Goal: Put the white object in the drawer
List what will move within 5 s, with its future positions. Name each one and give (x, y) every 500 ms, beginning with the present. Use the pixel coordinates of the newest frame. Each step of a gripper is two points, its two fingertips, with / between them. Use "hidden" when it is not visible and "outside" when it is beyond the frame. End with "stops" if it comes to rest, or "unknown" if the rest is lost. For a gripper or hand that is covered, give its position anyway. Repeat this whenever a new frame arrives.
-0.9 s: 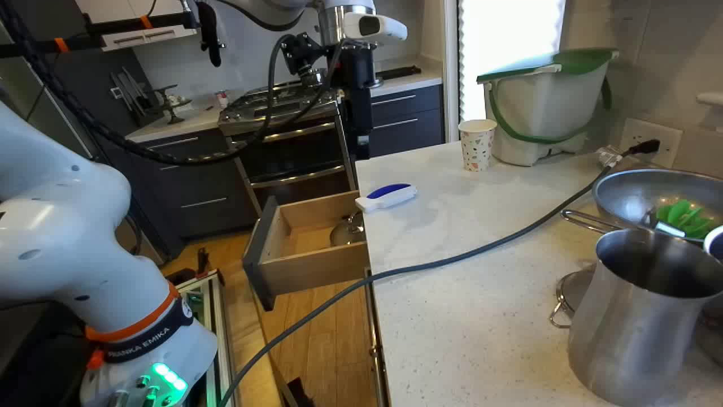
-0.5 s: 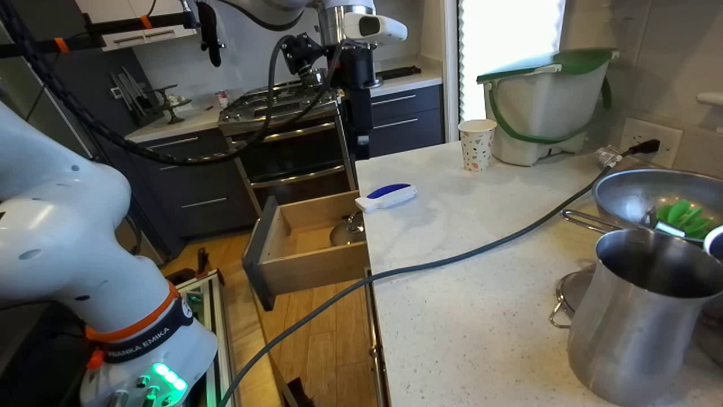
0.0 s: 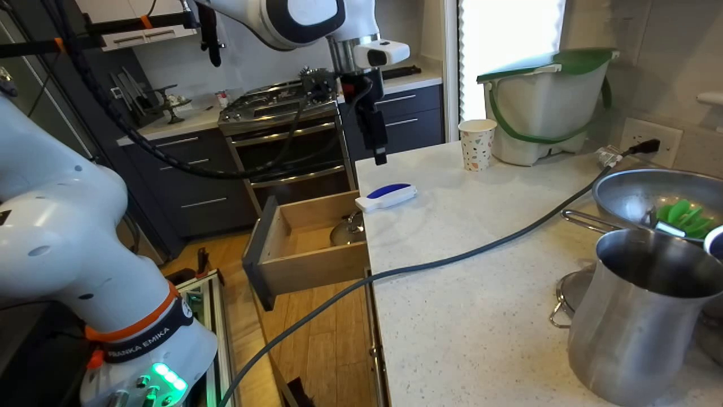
white and blue brush: (386, 198) (386, 198) (386, 198) (387, 198) (387, 199) (389, 190) (361, 168) (326, 169) (313, 176) (295, 201) (298, 220)
gripper: (382, 164)/(372, 151) (396, 188)/(383, 172) (396, 203)/(383, 187) (398, 208)/(384, 191) (399, 212)/(387, 197) (396, 207)/(391, 201) (374, 172)/(367, 167) (332, 173)/(323, 170) (326, 180)/(316, 178) (306, 204)/(296, 202) (308, 224)/(298, 223)

